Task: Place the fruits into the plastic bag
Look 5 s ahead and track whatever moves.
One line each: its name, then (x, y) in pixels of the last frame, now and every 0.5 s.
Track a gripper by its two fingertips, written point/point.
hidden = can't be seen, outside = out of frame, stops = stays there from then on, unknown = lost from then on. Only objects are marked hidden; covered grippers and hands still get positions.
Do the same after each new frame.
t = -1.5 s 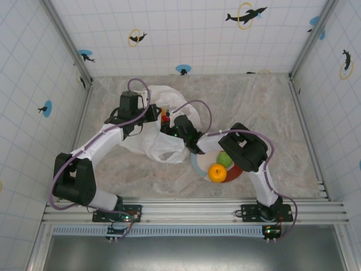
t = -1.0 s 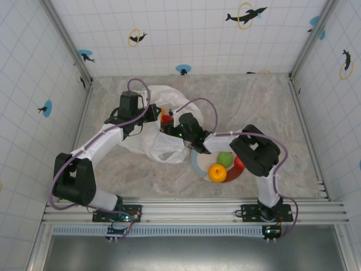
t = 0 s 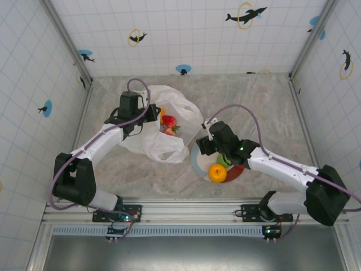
large yellow-orange fruit: (217, 173) (217, 173) (217, 173) hidden (210, 165) (205, 148) (193, 130) (180, 120) (170, 115) (169, 116) (168, 120)
robot's right gripper: (197, 141)/(211, 134) (209, 170)/(229, 160) (213, 179)/(232, 170) (209, 180)/(226, 171) (207, 177)/(221, 170) (195, 154)/(209, 149) (191, 135)/(204, 132) (169, 125)/(181, 122) (163, 116)/(175, 114) (160, 120)/(172, 117) (156, 120)/(169, 116)

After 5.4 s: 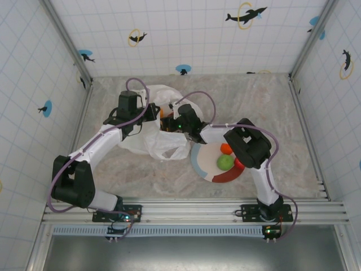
white plastic bag: (161, 123) (161, 123) (161, 123) (161, 123) (161, 123) (161, 123) (162, 121) (167, 112) (173, 106) (178, 111) (179, 113)
orange fruit: (157, 115) (157, 115) (157, 115) (157, 115) (157, 115) (157, 115) (162, 115) (169, 115) hidden hidden hidden
red strawberry: (173, 117) (174, 117) (175, 117) (175, 117) (175, 117) (175, 117) (177, 115) (177, 105) (175, 95) hidden (177, 104)
robot's left gripper: (159, 109)/(160, 109) (159, 109)/(159, 109) (159, 108)/(159, 108) (159, 109)/(159, 109) (159, 109)/(159, 109) (159, 109)/(159, 109) (159, 108)/(159, 108) (149, 88)/(149, 88) (146, 86)/(146, 86) (155, 93)/(155, 93) (160, 97)/(160, 97)
robot's right gripper: (157, 120)/(170, 116) (165, 120)/(177, 115) (180, 132)/(190, 127) (191, 131)/(200, 131) (193, 130)/(201, 132) (191, 128)/(196, 130) (192, 121)/(192, 121) (184, 103)/(184, 103) (194, 96)/(194, 96) (205, 111)/(209, 111) (211, 113)/(223, 108)

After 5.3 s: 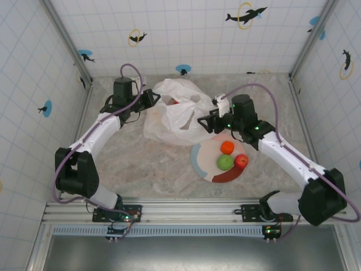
small orange tangerine: (227, 147) hidden (227, 147) (227, 147) (227, 147) (227, 147) (226, 136) (224, 124) (204, 128) (189, 132) hidden
red strawberry: (177, 104) (182, 109) (185, 112) (185, 113) (185, 113) (185, 113) (185, 113) (185, 113) (185, 113) (185, 112) hidden
robot's right gripper: (198, 120)/(209, 113) (174, 136)/(175, 134) (172, 153)/(178, 144) (198, 139)/(209, 130) (217, 144)/(235, 141) (221, 146)/(236, 145) (223, 146)/(233, 145) (225, 123)/(236, 122) (190, 135)/(198, 130) (177, 127)/(185, 122) (168, 119)/(177, 116)

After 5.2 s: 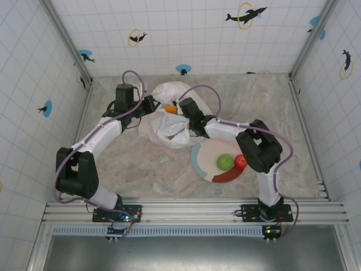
round green fruit: (225, 163) (225, 163) (225, 163) (225, 163) (225, 163) (225, 163) (225, 163) (221, 155) (215, 131) (198, 125) hidden
robot's right gripper: (164, 120)/(175, 118) (163, 118)/(176, 116) (169, 115)/(180, 113) (184, 114)/(196, 111) (205, 116)/(220, 112) (215, 149)/(233, 144) (212, 165)/(229, 158) (214, 167)/(225, 161) (210, 137)/(223, 133) (190, 124)/(200, 122) (174, 124)/(183, 121)

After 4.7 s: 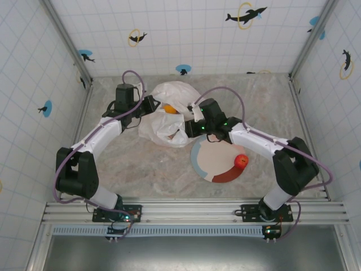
round green fruit: (188, 128) hidden hidden hidden hidden hidden hidden (175, 131) (178, 131) stops
robot's left gripper: (160, 102)/(160, 102) (160, 102)/(160, 102) (159, 101)/(159, 101) (158, 100)/(158, 100) (158, 96)/(158, 96) (154, 96)/(154, 96) (152, 95)/(152, 95) (154, 97)/(154, 97) stops
robot's right gripper: (179, 129)/(188, 126) (170, 122)/(179, 119) (161, 124)/(172, 123) (162, 122)/(172, 121) (158, 124)/(167, 123) (161, 120)/(172, 118) (168, 124)/(178, 122) (184, 117)/(194, 114) (209, 115)/(225, 112) (227, 136)/(247, 135) (230, 156)/(250, 155)

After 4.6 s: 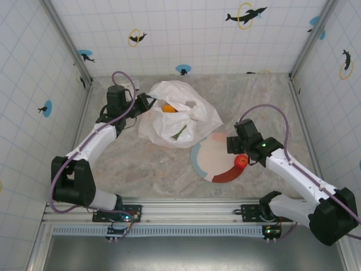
red apple: (241, 161) hidden hidden hidden (205, 124) (190, 124) hidden hidden hidden (175, 120) (175, 120)
robot's right gripper: (229, 142)/(249, 140) (230, 158)/(249, 156) (233, 161)/(246, 160) (223, 142)/(234, 140) (196, 119)/(206, 117) (171, 123)/(179, 121) (162, 120)/(170, 118) (156, 120)/(166, 118) (158, 119)/(169, 117) (172, 116)/(184, 112) (192, 112)/(207, 108)

